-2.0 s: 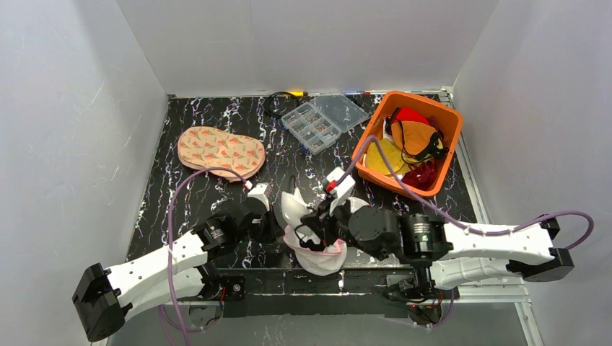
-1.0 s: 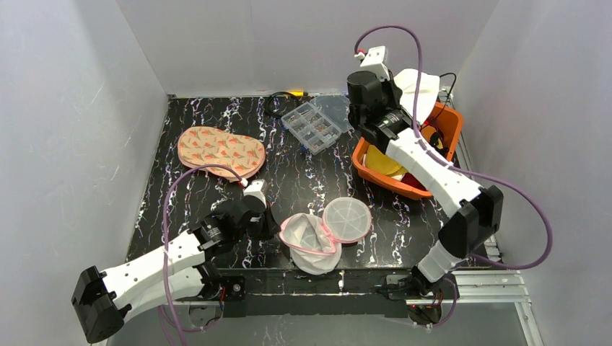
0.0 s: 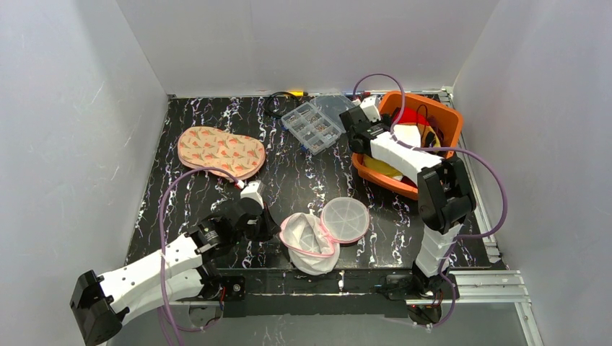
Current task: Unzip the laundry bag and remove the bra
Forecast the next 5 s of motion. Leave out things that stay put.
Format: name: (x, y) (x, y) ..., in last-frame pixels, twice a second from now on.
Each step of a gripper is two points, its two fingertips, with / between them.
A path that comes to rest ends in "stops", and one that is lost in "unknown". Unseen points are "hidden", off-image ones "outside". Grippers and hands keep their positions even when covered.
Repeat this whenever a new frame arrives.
white bra with black straps: (404, 143) (392, 150) (385, 154) (385, 154) (386, 154) (386, 152) (386, 152) (386, 152) hidden hidden hidden
white mesh laundry bag with pink trim: (324, 235) (322, 235) (321, 235) (321, 235) (320, 235) (320, 235) (320, 235) (319, 235) (323, 218) (327, 194) (326, 187)
robot's left gripper: (279, 228)/(280, 228) (279, 228)/(280, 228) (277, 229)/(278, 229) (276, 229)/(278, 229) (269, 229)/(285, 228) (267, 249)/(285, 241) (279, 243)/(281, 242) (278, 240)/(279, 240) (275, 240)/(276, 240) (279, 202)/(281, 202) (287, 187)/(289, 187)
robot's right gripper: (382, 142)/(398, 139) (382, 107)/(402, 111) (382, 146)/(388, 150) (385, 142)/(400, 153) (345, 164)/(366, 164) (356, 218)/(377, 218) (358, 220)/(379, 222) (353, 220)/(373, 223) (357, 213)/(357, 213) (362, 150)/(362, 150) (371, 148)/(371, 148)

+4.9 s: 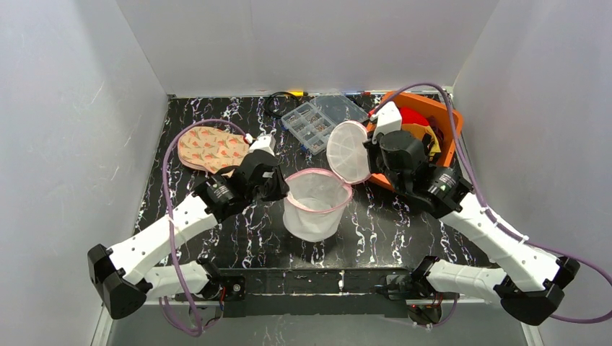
white mesh laundry bag with pink trim: (327, 187) (321, 186) (316, 191) (311, 200) (307, 200) (308, 205) (307, 210) (303, 213) (300, 217) stops
robot's left gripper: (286, 188)/(288, 188) (282, 198)/(284, 198) (289, 196)/(292, 196) (284, 203)/(298, 198) (280, 210)/(294, 204) (271, 222)/(285, 216) (269, 226)/(283, 220) (267, 228)/(282, 222) (257, 225)/(272, 218) (259, 224)/(273, 217) (262, 230)/(274, 224)
robot's right gripper: (370, 147)/(370, 147) (365, 153)/(365, 153) (341, 174)/(341, 174) (339, 181)/(339, 181) (337, 181)/(337, 181) (329, 193)/(330, 193) (311, 205)/(316, 199) (302, 217)/(317, 201) (316, 211)/(330, 204) (309, 218)/(323, 214) (306, 214)/(321, 211)

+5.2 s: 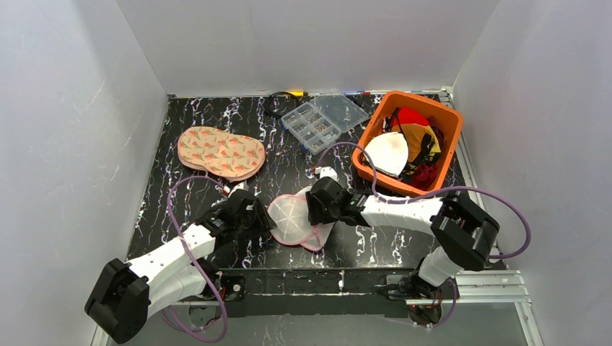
white mesh laundry bag with pink trim: (300, 219) (303, 219) (297, 198) (294, 196) (304, 215) (312, 225) (316, 225) stops
robot's left gripper: (263, 231)/(275, 225) (263, 230)/(274, 224) (249, 210)/(261, 203) (233, 221)/(247, 214) (231, 224)/(245, 218) (245, 229)/(258, 222) (269, 221)/(281, 216) (272, 206)/(284, 203) (299, 208)/(311, 208) (306, 212)/(316, 212) (297, 222)/(305, 222)
robot's right gripper: (309, 218)/(325, 214) (317, 215)/(317, 215) (293, 171)/(293, 171) (305, 195)/(305, 195) (301, 191)/(301, 191) (334, 217)/(334, 217) (343, 225)/(346, 225) (343, 199)/(362, 196) (337, 212)/(352, 208) (330, 223)/(343, 216) (326, 225)/(339, 221)

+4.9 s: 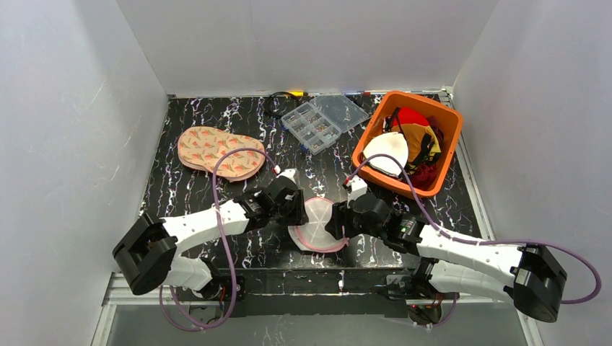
white mesh laundry bag with pink trim: (318, 226) (314, 226) (315, 226) (314, 226) (314, 226) (313, 226) (313, 226) (310, 228) stops
robot's left gripper: (299, 219)/(307, 219) (291, 222)/(300, 222) (281, 225)/(291, 224) (276, 231)/(284, 230) (282, 230)/(289, 229) (277, 218)/(286, 217) (310, 220)/(311, 220) (301, 224)/(302, 224) (294, 223)/(296, 223) (264, 229)/(287, 224) (264, 227)/(288, 223)
robot's right gripper: (326, 226)/(339, 221) (333, 223)/(349, 218) (337, 222)/(355, 222) (336, 223)/(345, 225) (334, 226)/(344, 228) (335, 210)/(347, 209) (317, 218)/(321, 217) (318, 224)/(321, 224) (315, 220)/(327, 218) (338, 216)/(358, 211) (338, 231)/(356, 227)

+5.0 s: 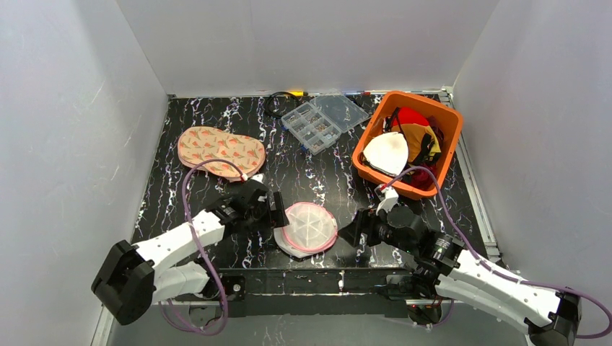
white mesh laundry bag with pink trim: (306, 229) (308, 229) (309, 226) (303, 212) (292, 190) (292, 173) stops
robot's left gripper: (265, 227)/(288, 222) (281, 227)/(297, 224) (287, 228)/(288, 227) (281, 217)/(283, 216) (273, 194)/(274, 194) (272, 176)/(273, 175) (263, 186)/(273, 178) (282, 175)/(285, 173) (284, 183)/(287, 181) (274, 173)/(284, 167) (269, 170)/(282, 167)
robot's right gripper: (338, 232)/(356, 227) (337, 234)/(354, 229) (338, 233)/(354, 228) (342, 230)/(359, 227) (345, 228)/(362, 225) (347, 229)/(364, 226) (346, 230)/(364, 226) (344, 230)/(361, 227) (344, 234)/(361, 231) (347, 216)/(369, 209) (349, 204)/(373, 197)

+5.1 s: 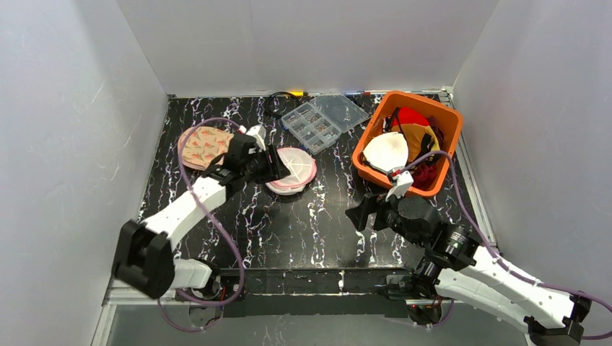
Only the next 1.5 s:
robot's left gripper: (278, 175)/(289, 172) (278, 184)/(289, 180) (218, 168)/(248, 161) (206, 193)/(238, 189)
robot's right gripper: (347, 210)/(369, 204) (353, 210)/(376, 206) (366, 165)/(394, 162) (381, 161)/(411, 165)

